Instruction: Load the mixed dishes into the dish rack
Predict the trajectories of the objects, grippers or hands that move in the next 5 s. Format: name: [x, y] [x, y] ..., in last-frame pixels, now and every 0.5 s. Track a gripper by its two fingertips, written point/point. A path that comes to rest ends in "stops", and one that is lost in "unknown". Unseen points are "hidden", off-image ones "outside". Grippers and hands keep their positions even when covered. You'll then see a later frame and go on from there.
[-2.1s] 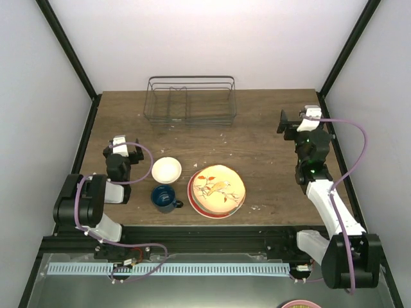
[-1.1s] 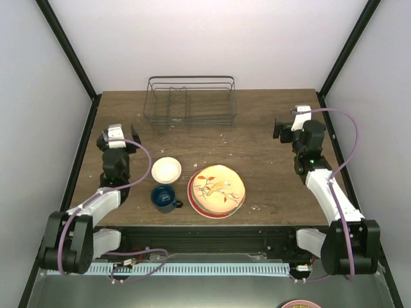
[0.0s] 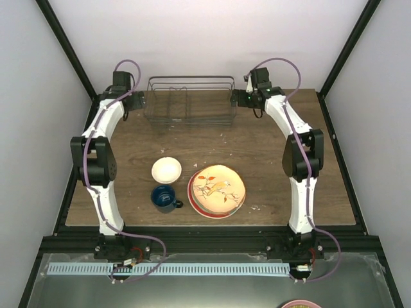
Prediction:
black wire dish rack: [191, 103] [191, 103] [192, 103] [199, 107] [209, 112] [224, 119] [229, 124] [232, 128] [232, 131] stops
robot's left gripper: [118, 105]/[139, 101] [127, 114]/[148, 110] [137, 116]/[157, 112] [147, 119]/[167, 117] [155, 124]/[176, 122] [167, 126]/[187, 124] [170, 136]/[190, 135] [172, 141]/[193, 140] [174, 149]/[195, 149] [173, 135]/[195, 135] [149, 130]/[172, 129]
robot's right gripper: [231, 100]/[251, 102] [227, 111]/[247, 113] [234, 109]/[254, 109] [240, 113]/[261, 112] [254, 124]/[276, 124] [270, 135]/[293, 136] [274, 142]/[297, 143] [280, 146]/[303, 148] [280, 148]/[304, 149] [272, 136]/[296, 135] [257, 111]/[280, 111]

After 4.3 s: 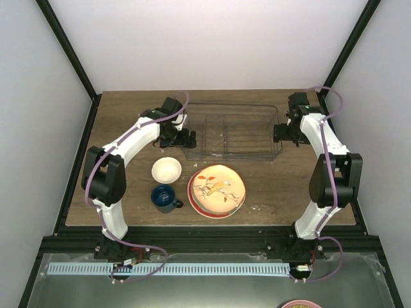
cream bowl: [166, 170] [166, 170] [166, 170] [166, 170] [166, 169] [163, 161] [149, 137] [175, 121] [184, 118] [187, 117] [190, 116]
robot's left gripper: [174, 145]/[195, 145] [162, 129]/[184, 130] [143, 146]/[164, 140] [139, 169]/[160, 164] [148, 173]/[162, 170] [155, 171]/[156, 170] [134, 138]/[135, 138] [171, 123]/[172, 123] [179, 119]/[180, 119] [181, 120]/[182, 120] [185, 120]/[186, 119]
robot's right gripper: [277, 140]/[301, 141] [263, 125]/[286, 126] [253, 104]/[276, 104] [246, 108]/[268, 106] [248, 109]/[270, 107] [248, 109]/[270, 107] [232, 109]/[250, 109] [208, 113]/[218, 111] [200, 119]/[209, 119] [196, 123]/[204, 122] [192, 123]/[198, 123]

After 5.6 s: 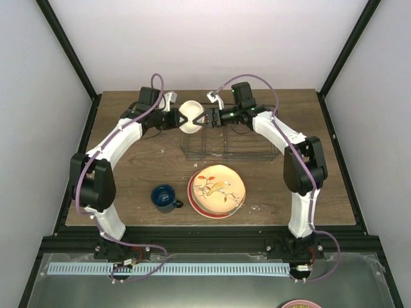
cream bowl: [191, 117] [195, 116] [216, 105] [248, 117] [254, 129] [253, 131] [250, 134] stops
robot's left gripper: [186, 120]/[187, 120] [182, 121]/[191, 119] [154, 114]/[173, 111] [149, 118]/[169, 115] [151, 122]/[170, 119] [151, 122]/[170, 119] [152, 124]/[171, 120] [149, 132]/[169, 129] [142, 167]/[163, 164] [135, 193]/[157, 189] [144, 194]/[163, 191]
robot's right gripper: [193, 123]/[199, 123] [195, 121]/[203, 120] [211, 112]/[226, 108] [243, 121]/[260, 115] [255, 136]/[269, 128] [254, 138]/[272, 127] [244, 143]/[262, 130] [222, 135]/[243, 124] [212, 106]/[234, 99] [212, 103]/[234, 97] [214, 112]/[236, 107]

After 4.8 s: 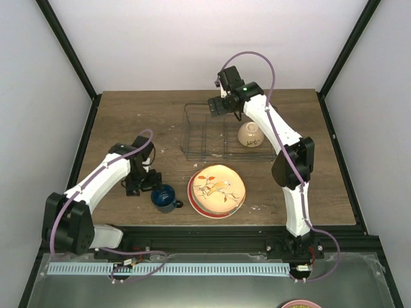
dark blue mug: [164, 198] [163, 196] [167, 191] [160, 154] [158, 124] [170, 118] [176, 119] [178, 118] [179, 118] [191, 114] [218, 112]
robot's left gripper: [140, 194]/[161, 190] [151, 195]/[161, 194] [158, 196]/[159, 195] [150, 154]/[151, 154] [140, 123]/[141, 123] [155, 116]/[157, 116] [163, 118]/[165, 118] [165, 117]/[167, 117] [162, 122]/[172, 123] [159, 126]/[171, 126] [142, 120]/[158, 120]
robot's right gripper: [213, 109]/[234, 104] [215, 110]/[238, 104] [215, 110]/[238, 105] [208, 112]/[228, 108] [203, 115]/[208, 122] [197, 118]/[198, 127] [188, 123]/[189, 129] [189, 125]/[189, 128] [190, 122]/[190, 124] [199, 118]/[199, 120] [231, 114]/[231, 116]

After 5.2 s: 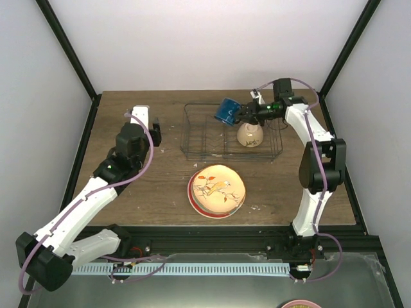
cream bowl: [250, 134] [250, 134] [252, 133] [257, 129] stops
dark blue mug: [229, 112] [239, 129] [241, 138] [245, 135] [247, 137] [242, 139] stops
robot's left gripper: [141, 118]/[158, 119] [144, 119]/[160, 120] [147, 119]/[163, 120] [151, 119]/[167, 121] [154, 118]/[169, 120] [156, 119]/[171, 121] [172, 144]/[185, 148] [186, 168]/[199, 174] [194, 175]/[203, 181] [197, 178]/[202, 181] [201, 180]/[201, 180]
robot's right gripper: [235, 116]/[236, 117] [244, 133]/[246, 134] [246, 143]/[247, 143] [250, 141]/[252, 141] [251, 144]/[254, 143] [247, 144]/[255, 141] [244, 127]/[256, 124] [248, 100]/[264, 102] [251, 100]/[268, 102] stops

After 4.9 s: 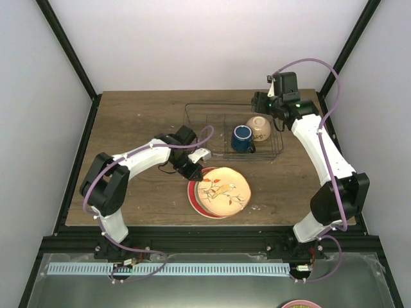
cream plate with bird pattern: [224, 192] [222, 192] [219, 192] [219, 191] [220, 191] [220, 191] [222, 191] [221, 188] [221, 184] [221, 179] [220, 173]
robot's left gripper: [201, 180]/[201, 180] [196, 178]/[196, 178] [194, 179]/[194, 179] [192, 180]/[194, 180] [196, 175]/[198, 176] [197, 177]/[201, 179] [201, 178]/[205, 180] [205, 179]/[205, 180] [202, 175]/[202, 175] [200, 169]/[201, 169] [201, 159]/[201, 159]
robot's right gripper: [252, 101]/[268, 103] [251, 103]/[267, 105] [239, 123]/[254, 123] [238, 134]/[252, 134] [238, 135]/[252, 134] [238, 135]/[252, 134] [238, 135]/[253, 134] [239, 135]/[253, 135] [235, 136]/[249, 135] [229, 143]/[240, 143] [222, 154]/[233, 153]

